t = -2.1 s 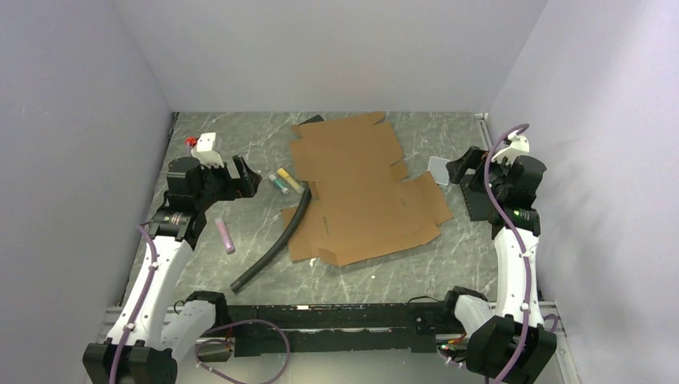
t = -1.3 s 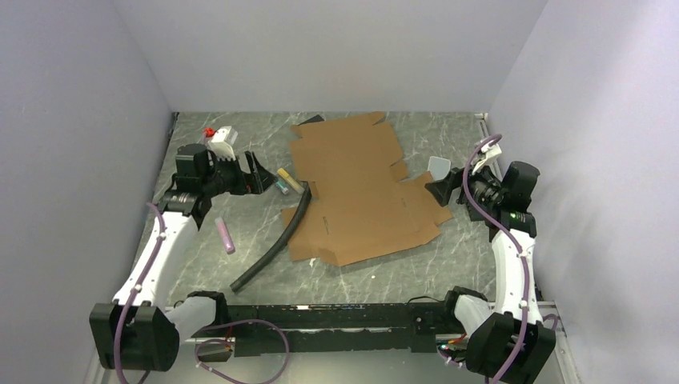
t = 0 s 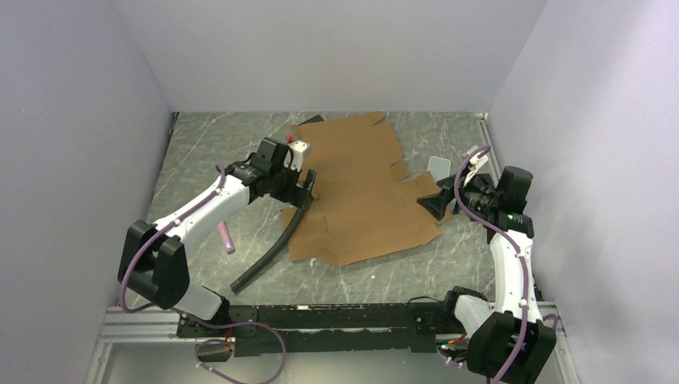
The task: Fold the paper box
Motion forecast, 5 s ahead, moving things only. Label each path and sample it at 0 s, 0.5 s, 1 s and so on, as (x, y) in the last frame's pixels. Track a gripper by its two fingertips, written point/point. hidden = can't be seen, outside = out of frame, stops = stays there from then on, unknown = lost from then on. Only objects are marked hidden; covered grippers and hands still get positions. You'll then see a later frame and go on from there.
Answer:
black corrugated hose: (278, 245) (278, 245) (278, 245) (270, 240) (241, 215) (206, 213) stops
robot's left gripper: (283, 191)/(309, 202) (285, 202)/(306, 210) (287, 212)/(302, 218) (290, 213)/(293, 214) (245, 183)/(249, 183) (193, 182)/(200, 178) (190, 173)/(212, 163) (212, 163)/(233, 151) (248, 165)/(262, 153) (283, 180)/(302, 175) (285, 185)/(305, 178)

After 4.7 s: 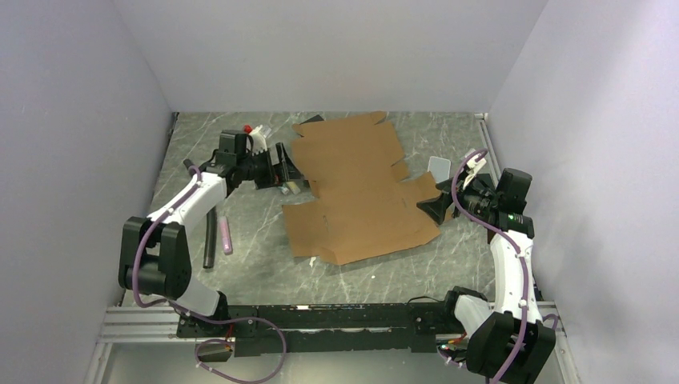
brown cardboard box: (361, 193) (361, 193) (361, 193) (361, 193) (363, 190) (350, 183) (331, 188) stops
robot's left gripper: (283, 183)/(303, 177) (289, 181)/(306, 171) (292, 172)/(306, 161) (292, 166)/(300, 161) (302, 158)/(302, 158) (287, 156)/(287, 156) (267, 177)/(267, 177) (265, 187)/(265, 187) (269, 190)/(269, 190) (272, 188)/(272, 188) (275, 187)/(275, 187)
robot's right gripper: (418, 202)/(436, 185) (418, 202)/(437, 185) (418, 202)/(436, 185) (418, 202)/(436, 185) (418, 202)/(436, 185) (417, 202)/(435, 185) (415, 204)/(430, 187) (413, 204)/(428, 190) (415, 198)/(432, 188) (409, 207)/(423, 212) (397, 210)/(410, 222)

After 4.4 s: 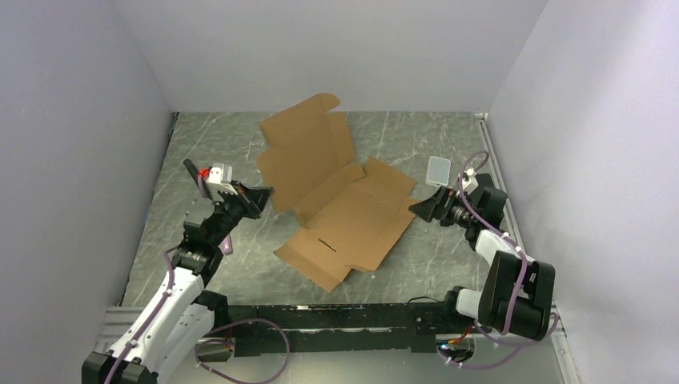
brown cardboard box: (333, 192) (334, 192) (335, 192) (336, 190) (348, 180) (358, 172) (358, 179) stops
robot's left gripper: (272, 188)/(272, 188) (275, 188)/(275, 188) (277, 187)/(277, 187) (278, 186)/(278, 186) (274, 191)/(281, 192) (261, 187)/(284, 193) (251, 158)/(280, 168) (252, 177)/(273, 180) (252, 171)/(271, 173) (273, 174)/(275, 174) (278, 175)/(278, 175)
robot's right gripper: (410, 206)/(425, 209) (398, 210)/(411, 221) (398, 211)/(406, 222) (401, 215)/(401, 215) (421, 188)/(421, 188) (432, 167)/(432, 167) (435, 158)/(435, 158) (435, 162)/(435, 162) (433, 164)/(433, 163) stops

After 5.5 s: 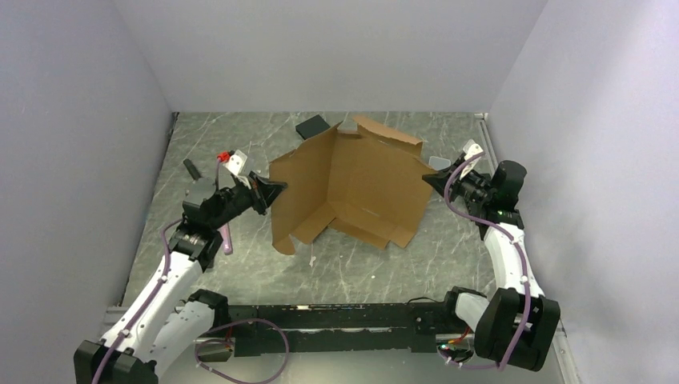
robot's left gripper: (286, 184)/(286, 184) (284, 191)/(284, 191) (286, 192)/(286, 192) (285, 194)/(285, 194) (284, 196)/(284, 196) (281, 199)/(281, 199) (280, 202)/(280, 202) (276, 200)/(276, 200) (287, 202)/(287, 202) stops
robot's right gripper: (423, 175)/(424, 175) (416, 176)/(419, 173) (410, 179)/(411, 178) (402, 192)/(404, 188) (412, 179)/(426, 168) (409, 164)/(421, 155) (410, 158)/(410, 157) (424, 149)/(424, 149) (415, 170)/(415, 170) (407, 176)/(407, 176) (408, 177)/(409, 176)

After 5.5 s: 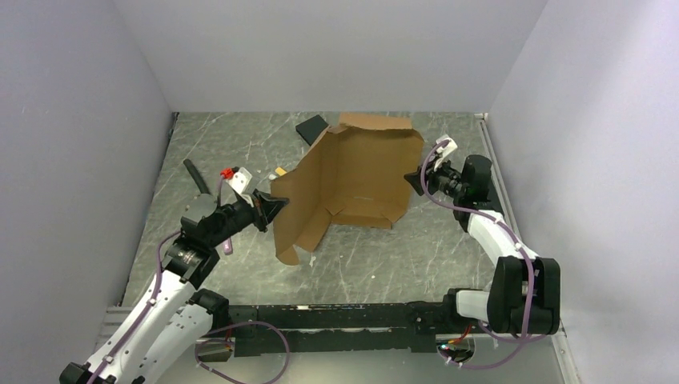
robot's left gripper: (288, 199)/(288, 199) (288, 199)/(288, 199) (288, 199)/(288, 199) (288, 200)/(288, 200) (288, 200)/(288, 200) (292, 204)/(292, 204) (299, 208)/(299, 208) (305, 211)/(305, 211) (295, 206)/(295, 206) stops
robot's right gripper: (405, 175)/(414, 168) (414, 153)/(424, 145) (416, 152)/(428, 142) (437, 127)/(445, 125) (423, 128)/(429, 133) (407, 141)/(412, 143) (397, 147)/(403, 147) (395, 154)/(402, 154) stops

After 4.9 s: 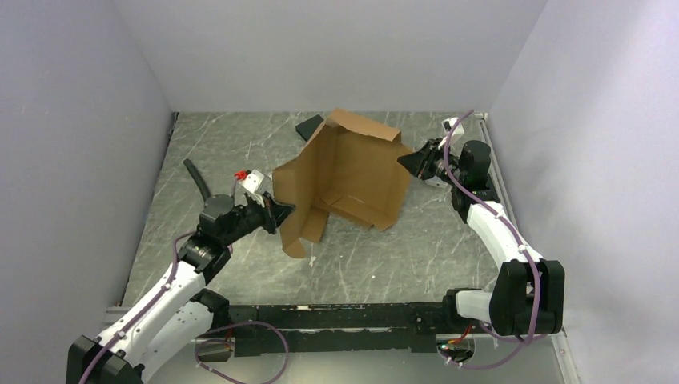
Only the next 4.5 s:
robot's left gripper: (295, 206)/(295, 206) (297, 207)/(297, 207) (298, 207)/(298, 207) (303, 209)/(303, 209) (311, 213)/(311, 213) stops
robot's right gripper: (399, 158)/(402, 157) (402, 156)/(411, 155) (397, 162)/(405, 157) (400, 158)/(400, 158) (402, 153)/(402, 153) (402, 158)/(403, 158) (384, 164)/(385, 164) (375, 176)/(384, 170) (369, 180)/(375, 169) (383, 190)/(389, 177)

